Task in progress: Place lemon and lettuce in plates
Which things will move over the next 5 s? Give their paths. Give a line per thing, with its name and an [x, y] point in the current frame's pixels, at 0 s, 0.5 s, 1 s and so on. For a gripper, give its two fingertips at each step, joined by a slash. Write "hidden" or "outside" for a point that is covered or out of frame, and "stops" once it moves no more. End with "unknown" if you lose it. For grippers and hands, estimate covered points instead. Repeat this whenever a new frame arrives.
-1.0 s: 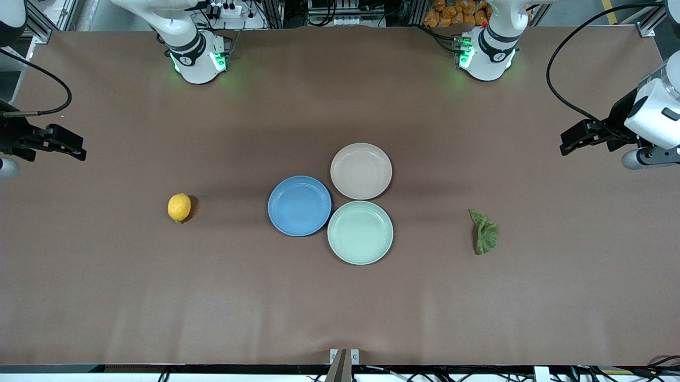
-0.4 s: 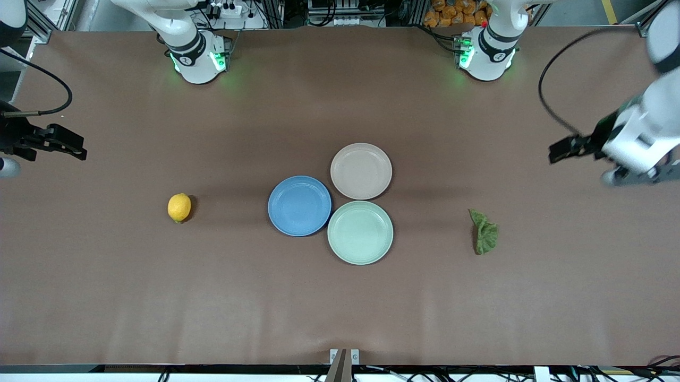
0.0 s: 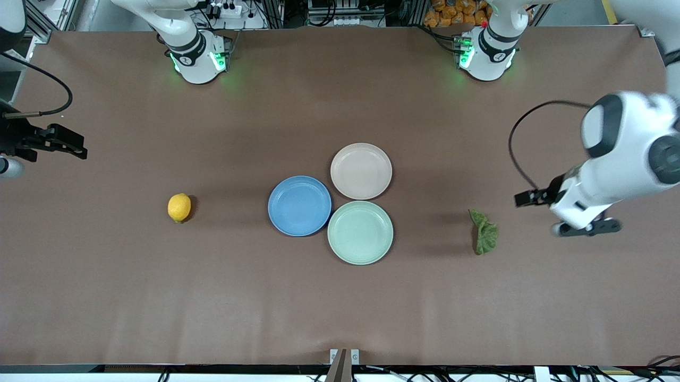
yellow lemon: [180, 208] [180, 208] [180, 208] [180, 208] [180, 208] [180, 207] [195, 208] [260, 208] [295, 204] [301, 202] [302, 203]
green lettuce leaf: [484, 232] [484, 232] [484, 232] [486, 233] [490, 236] [494, 239] [492, 234] [474, 221] hidden hidden hidden
robot's left gripper: [517, 206]/[551, 202] [487, 225]/[516, 223] [474, 231]/[501, 230] [475, 233]/[492, 233] [485, 235]/[486, 235] [489, 236]/[491, 236] [486, 230]/[488, 230] [475, 217]/[477, 217] [430, 195]/[431, 195] [393, 177]/[395, 177] [365, 176]/[366, 175]
robot's right gripper: [38, 157]/[84, 155] [66, 187]/[105, 184] [116, 212]/[148, 210] [156, 215]/[184, 213] [163, 212]/[190, 210] [170, 210]/[188, 209] [183, 212]/[200, 211] [248, 209]/[267, 212] [291, 202]/[309, 206] [289, 200]/[309, 206] [258, 212]/[286, 218]

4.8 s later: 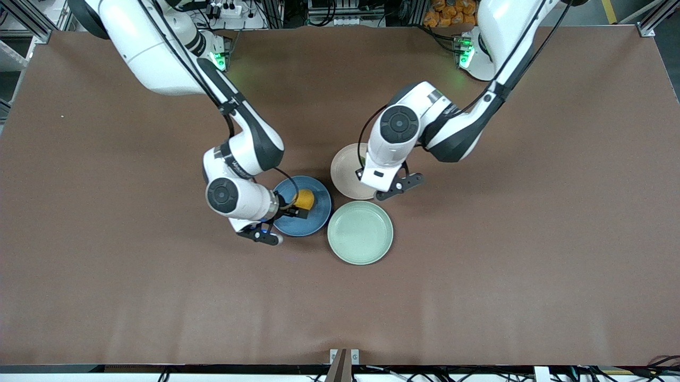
robot's left gripper: [373, 175]/[375, 175] [359, 179]/[361, 178] [359, 182]/[366, 178] [352, 196]/[376, 182] [397, 206]/[427, 192] [475, 207]/[511, 195] [523, 203]/[561, 192] [559, 195]/[599, 189] [579, 189]/[622, 185] [580, 186]/[622, 182] [578, 173]/[621, 170]
robot's right gripper: [276, 207]/[303, 213] [201, 220]/[232, 224] [103, 216]/[141, 213] [40, 167]/[84, 165] [37, 166]/[82, 163] [42, 170]/[86, 167] [43, 166]/[87, 163] [42, 166]/[87, 163] [42, 165]/[86, 163] [39, 166]/[84, 164] [39, 169]/[83, 168]

